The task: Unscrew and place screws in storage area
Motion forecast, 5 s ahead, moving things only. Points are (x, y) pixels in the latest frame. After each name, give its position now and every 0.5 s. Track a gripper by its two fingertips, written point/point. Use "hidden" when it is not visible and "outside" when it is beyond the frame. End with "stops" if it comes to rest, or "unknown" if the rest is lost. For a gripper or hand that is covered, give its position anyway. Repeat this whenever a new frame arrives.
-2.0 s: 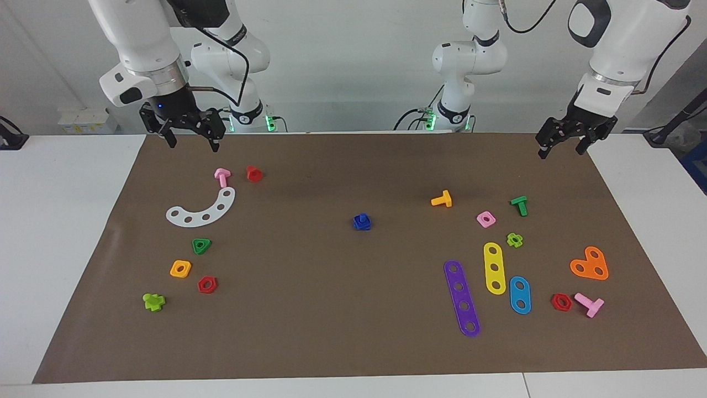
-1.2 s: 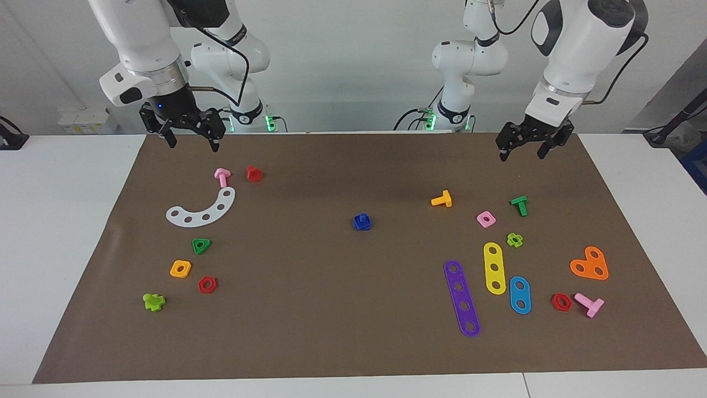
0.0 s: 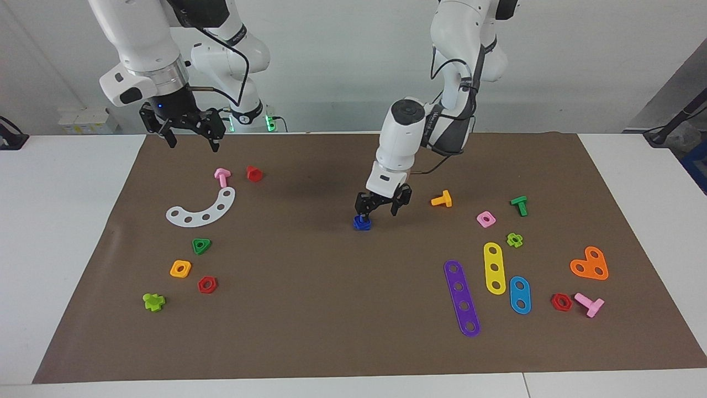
blue square nut: (361, 220) (361, 220) (361, 220) (361, 220) (361, 220) (361, 220) (367, 219) (405, 229) (447, 232) stops
robot's left gripper: (365, 220)/(391, 215) (351, 221)/(375, 217) (352, 221)/(371, 217) (352, 222)/(371, 218) (351, 223)/(368, 219) (353, 223)/(366, 220) (354, 220)/(368, 216) (399, 231)/(414, 226) (444, 230)/(459, 228) (438, 229)/(459, 228) (452, 228)/(481, 226)
robot's right gripper: (175, 145)/(214, 149) (175, 145)/(214, 149) (175, 145)/(214, 149) (175, 145)/(214, 149) (175, 145)/(215, 149) (176, 145)/(215, 148) (177, 144)/(217, 148) (192, 147)/(232, 149) (248, 168)/(283, 168) (303, 201)/(335, 200) (337, 216)/(366, 214)

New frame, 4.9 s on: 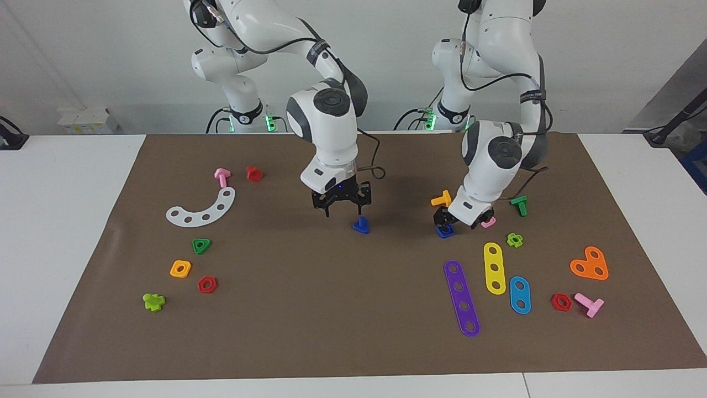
blue triangle-head screw: (361, 226) (361, 226) (361, 226) (361, 226) (360, 226) (337, 228) (271, 241) (241, 246) stops
robot's left gripper: (442, 229)/(472, 227) (501, 210)/(532, 208) (526, 186)/(557, 184) (548, 156)/(582, 153) (552, 151)/(587, 148) (548, 151)/(583, 148) (542, 151)/(576, 149) (561, 147)/(598, 144) (575, 160)/(614, 156) (564, 167)/(602, 164) (552, 161)/(589, 158)
robot's right gripper: (329, 215)/(358, 213) (354, 228)/(378, 225) (355, 227)/(377, 225) (353, 227)/(374, 225) (357, 224)/(363, 224) (317, 229)/(324, 230) (256, 240)/(263, 241) (235, 246)/(241, 246) (219, 241)/(245, 242) (180, 199)/(215, 202) (163, 162)/(203, 167)

